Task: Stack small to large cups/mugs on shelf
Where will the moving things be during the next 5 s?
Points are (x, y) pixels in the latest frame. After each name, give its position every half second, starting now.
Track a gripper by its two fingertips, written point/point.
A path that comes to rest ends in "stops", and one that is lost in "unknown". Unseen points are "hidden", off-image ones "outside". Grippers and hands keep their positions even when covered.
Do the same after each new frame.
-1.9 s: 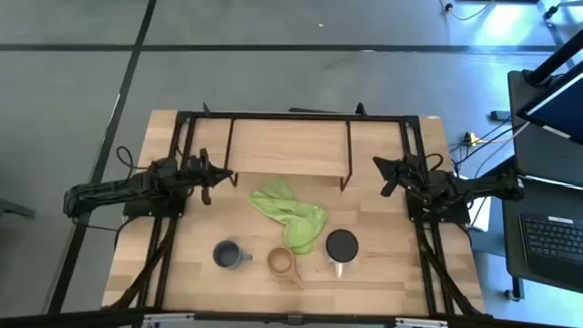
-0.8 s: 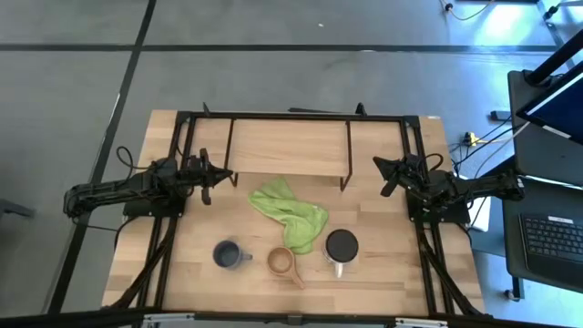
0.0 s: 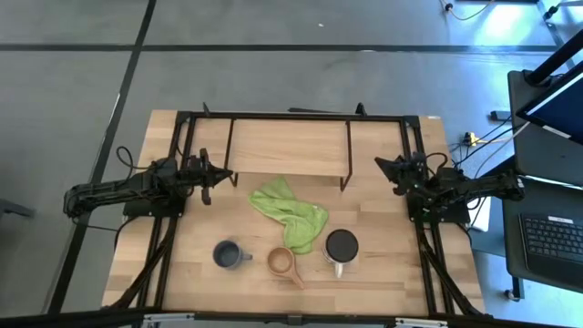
robot's right gripper: (375, 159)/(375, 159) (389, 148)/(389, 148) (341, 182)/(341, 182) (332, 204)/(332, 204) (328, 183)/(328, 183) (332, 189)/(332, 189) (290, 192)/(290, 192) (286, 175)/(286, 175) (277, 183)/(277, 183) (346, 204)/(346, 204) (361, 273)/(361, 273)

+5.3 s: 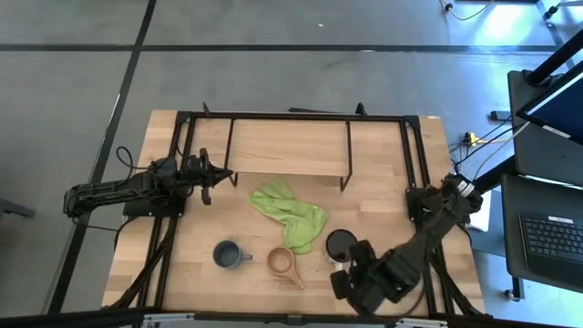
black and white patterned mug: (341, 250) (341, 250) (341, 250) (341, 250) (341, 249) (339, 247) (337, 242) (333, 239) (333, 219) (334, 195) (331, 169)
robot's right gripper: (354, 278)/(354, 278) (336, 273)/(336, 273) (341, 267)/(343, 266) (334, 282)/(345, 280) (337, 272)/(348, 271) (331, 267)/(342, 266) (331, 260)/(336, 260) (334, 257)/(337, 257) (334, 252)/(337, 251) (339, 213)/(342, 212) (339, 188)/(342, 187)

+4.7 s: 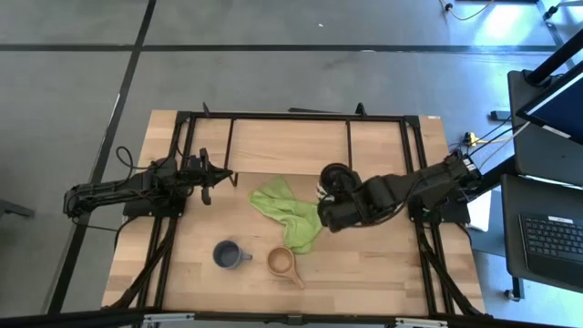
black and white patterned mug: (334, 185) (329, 159) (324, 144) (318, 146) stops
robot's right gripper: (341, 205)/(345, 204) (337, 180)/(340, 178) (332, 163)/(335, 162) (326, 164)/(329, 162) (324, 163)/(327, 162) (320, 162)/(323, 162) (319, 164)/(323, 164) (321, 158)/(326, 158) (316, 161)/(323, 161) (317, 166)/(324, 165) (310, 250)/(316, 246)

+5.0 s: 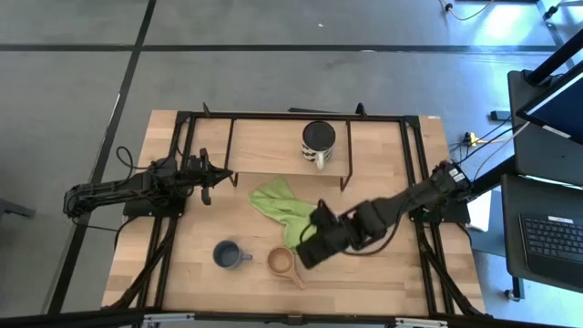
robot's left gripper: (233, 172)/(233, 172) (233, 172)/(233, 172) (233, 172)/(233, 172) (213, 190)/(213, 190) (207, 217)/(207, 217) (202, 224)/(202, 224) (228, 246)/(228, 246) (230, 244)/(230, 244) (224, 236)/(224, 244) (215, 240)/(220, 249) (211, 252)/(219, 256)
robot's right gripper: (310, 250)/(316, 246) (300, 260)/(305, 257) (285, 232)/(290, 227) (291, 225)/(296, 220) (294, 212)/(299, 208) (301, 205)/(306, 200) (298, 187)/(304, 181) (316, 177)/(321, 170) (316, 173)/(321, 167) stops

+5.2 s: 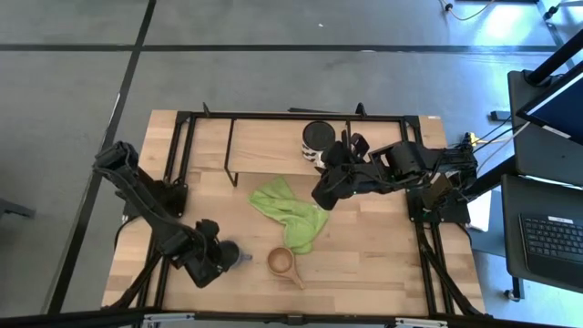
small blue-gray mug: (230, 255) (230, 255) (231, 252) (236, 249) (237, 246) (238, 242) (238, 241) (239, 241) (239, 241) (240, 241) (245, 229)
robot's left gripper: (211, 252)/(220, 256) (215, 250)/(222, 252) (221, 240)/(221, 240) (236, 231)/(236, 231) (244, 223)/(244, 225) (244, 222)/(243, 228) (228, 233)/(232, 237) (219, 233)/(225, 235) (224, 234)/(230, 235) (227, 235)/(232, 236) (235, 226)/(236, 226)
robot's right gripper: (316, 169)/(321, 162) (316, 167)/(321, 160) (316, 165)/(321, 158) (316, 164)/(321, 158) (316, 165)/(321, 159) (316, 165)/(322, 159) (317, 163)/(322, 156) (316, 161)/(321, 154) (317, 161)/(322, 154) (318, 161)/(323, 154) (329, 155)/(334, 149)

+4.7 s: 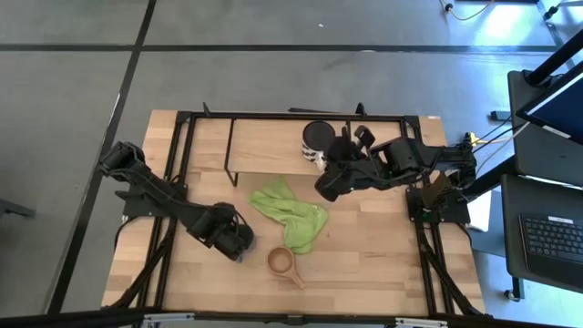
small blue-gray mug: (241, 241) (248, 221) (264, 178) (278, 143) (280, 142) (283, 141) (282, 142) (282, 144) (282, 145) (284, 147) (286, 149)
robot's left gripper: (230, 234)/(234, 235) (238, 212)/(238, 212) (249, 158)/(249, 158) (266, 138)/(266, 138) (269, 134)/(269, 134) (270, 133)/(271, 134) (267, 134)/(268, 134) (268, 136)/(269, 136) (269, 137)/(270, 137) (271, 137)/(274, 138) (272, 136)/(276, 137)
robot's right gripper: (323, 158)/(328, 152) (340, 142)/(344, 139) (371, 133)/(373, 132) (365, 148)/(367, 146) stops

